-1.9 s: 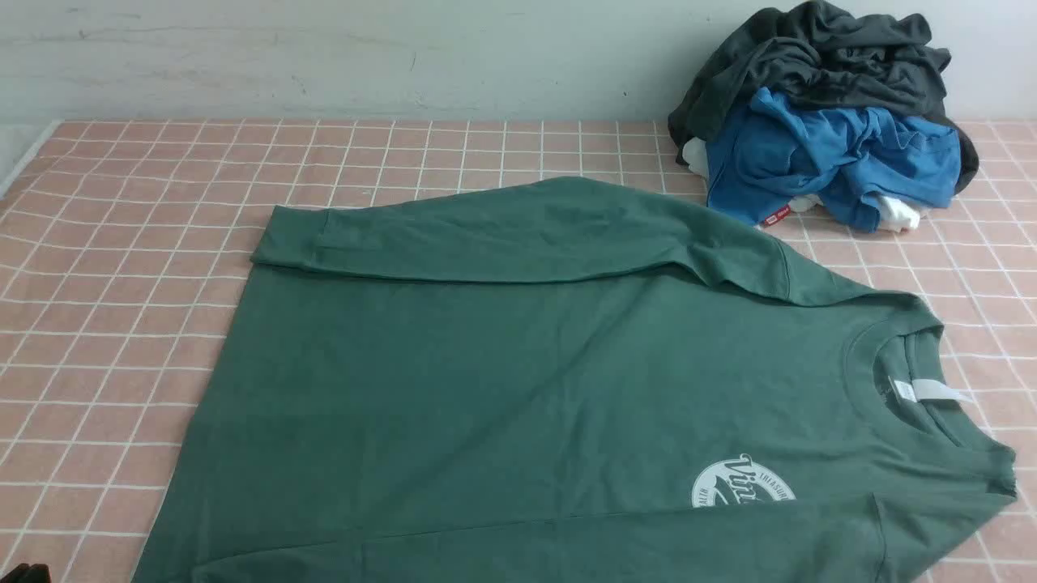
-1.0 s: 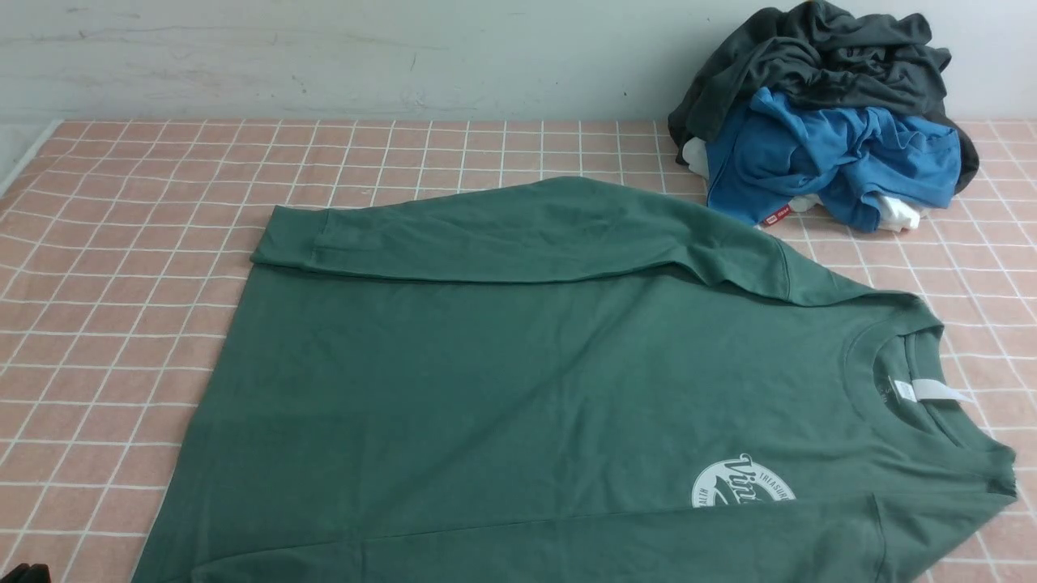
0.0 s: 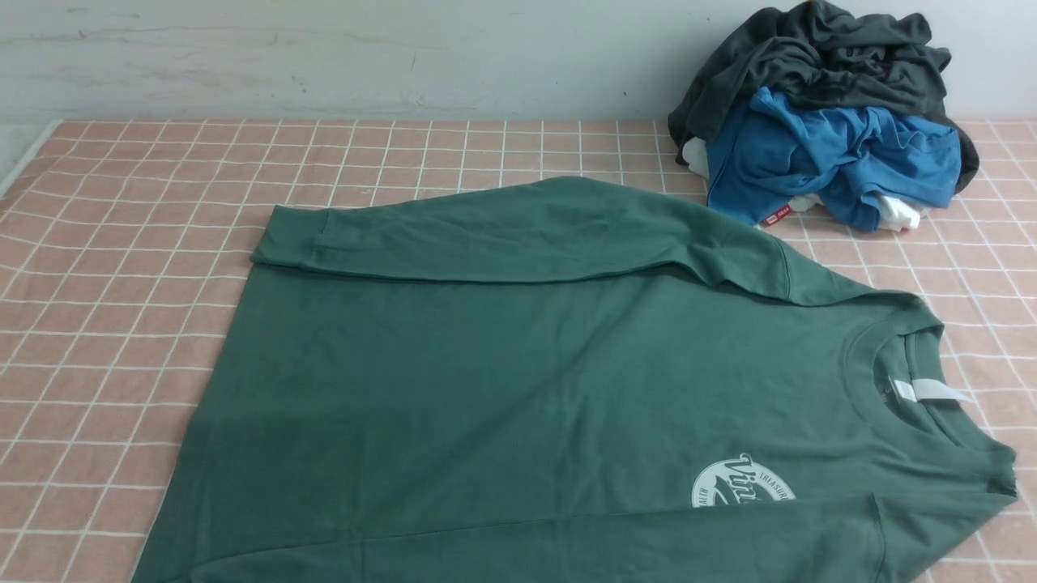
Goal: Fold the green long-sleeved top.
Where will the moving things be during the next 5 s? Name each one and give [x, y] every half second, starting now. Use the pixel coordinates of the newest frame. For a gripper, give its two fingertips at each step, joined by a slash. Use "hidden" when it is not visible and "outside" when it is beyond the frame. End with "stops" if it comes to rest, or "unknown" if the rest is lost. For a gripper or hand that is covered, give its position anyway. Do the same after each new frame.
robot's left gripper: outside [103, 460]/[105, 460] [169, 547]/[216, 549] [190, 566]/[202, 566] outside outside outside [134, 318]/[135, 318] [244, 248]/[279, 252] [251, 240]/[288, 239] [284, 229]/[284, 229]
robot's right gripper: outside outside [861, 486]/[862, 486] [858, 486]/[859, 485] [852, 481]/[853, 481] [846, 483]/[846, 483] [846, 483]/[846, 483] [846, 482]/[847, 482] [846, 481]/[847, 481] [857, 473]/[857, 473] [857, 471]/[858, 471]

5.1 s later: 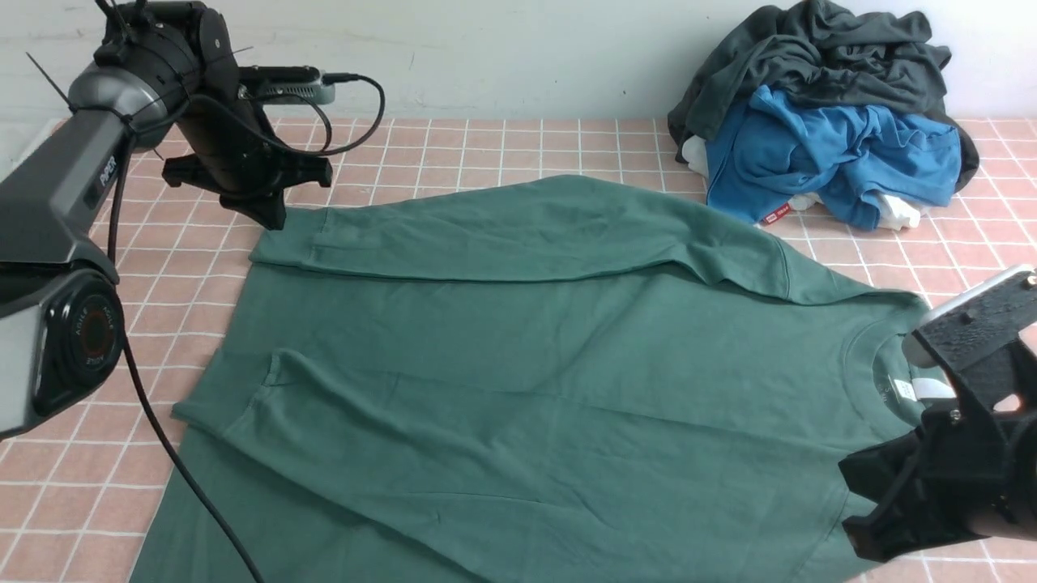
robot's left gripper: [279, 220]/[279, 220] [256, 246]/[281, 246] [265, 228]/[266, 228] [206, 311]/[207, 311] [162, 415]/[211, 424] outside outside outside outside [180, 574]/[180, 574] [196, 573]/[196, 573]
robot's right gripper: [857, 471]/[858, 471] [857, 470]/[857, 469] [857, 469]/[858, 468] [857, 470]/[857, 470] [857, 486]/[857, 486] [866, 484]/[866, 484] [861, 486]/[861, 486] [866, 487]/[866, 487] [824, 508]/[834, 488] [887, 543]/[873, 494] [893, 573]/[883, 547]

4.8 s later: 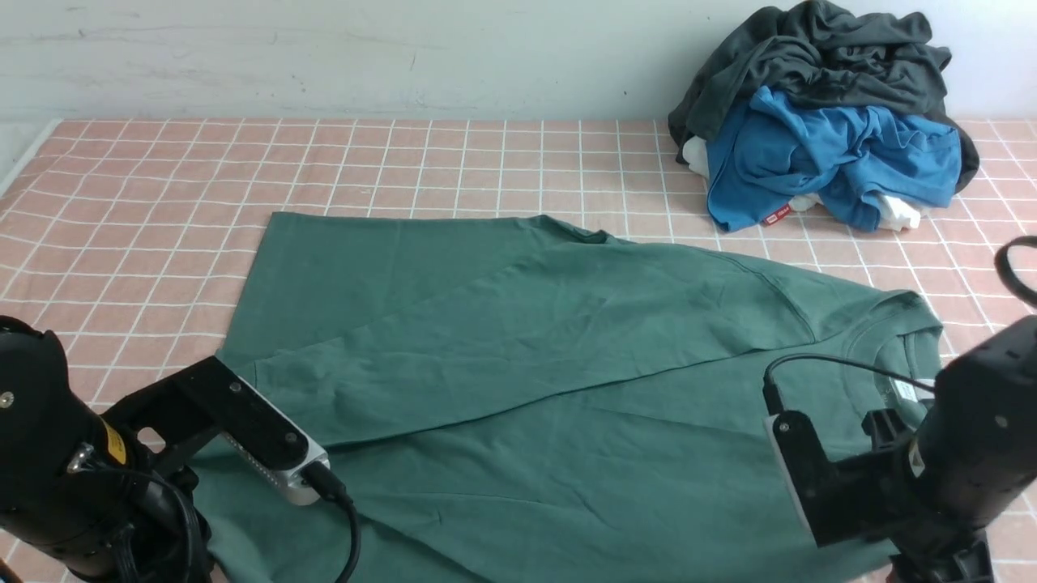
green long-sleeved top: [551, 415] [548, 411] [545, 347] [553, 314] [556, 309] [554, 303] [557, 295] [557, 293] [581, 291] [617, 284] [596, 288]
robot's left gripper: [195, 573]/[195, 574] [173, 579]/[173, 579] [147, 299]/[148, 300] [263, 205]/[268, 206] [233, 131]/[270, 138] outside [51, 187]/[51, 187] [137, 519]/[137, 519] [160, 488]/[160, 488] [170, 485]/[170, 485] [175, 503]/[175, 503]
robot's right gripper: outside/[883, 537] [892, 542]/[892, 541] [870, 321]/[871, 320] [790, 245]/[794, 242] [721, 192]/[742, 184] [589, 263]/[589, 263] [709, 150]/[710, 150] [884, 292]/[937, 293] [913, 348]/[936, 351] outside [489, 222]/[493, 219]

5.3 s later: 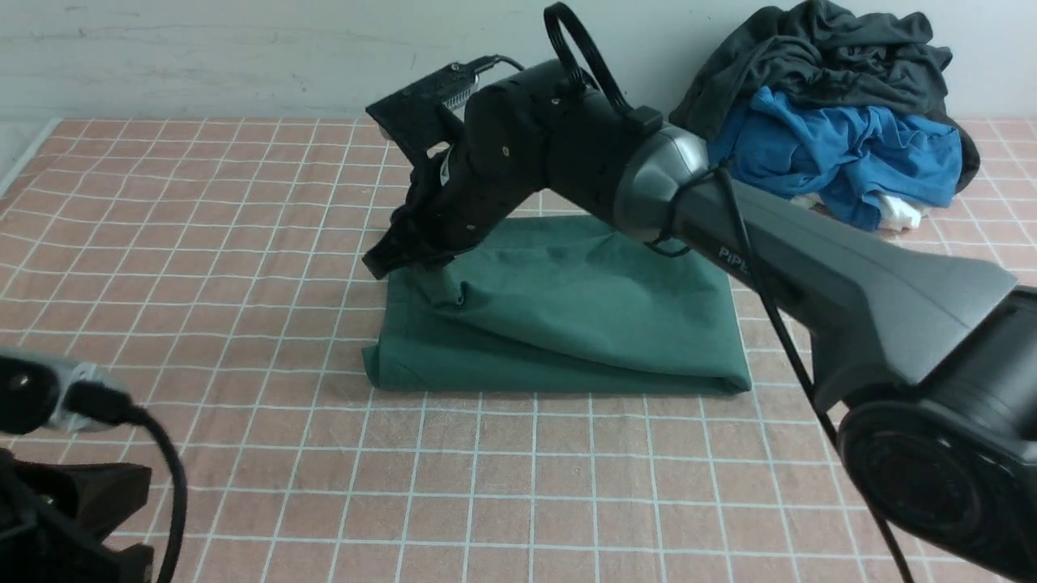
robot's left gripper: [144, 486]/[144, 486] [74, 507]/[74, 507] [60, 490]/[60, 490] [64, 492]/[64, 492] [65, 492]/[65, 492] [65, 492]/[65, 492] [65, 493]/[65, 493] [65, 493]/[65, 493] [75, 542]/[75, 542] outside outside
robot's right gripper: [409, 248]/[425, 238] [400, 303]/[411, 297] [436, 170]/[436, 170] [737, 124]/[737, 124] [857, 414]/[857, 414] outside outside outside stops

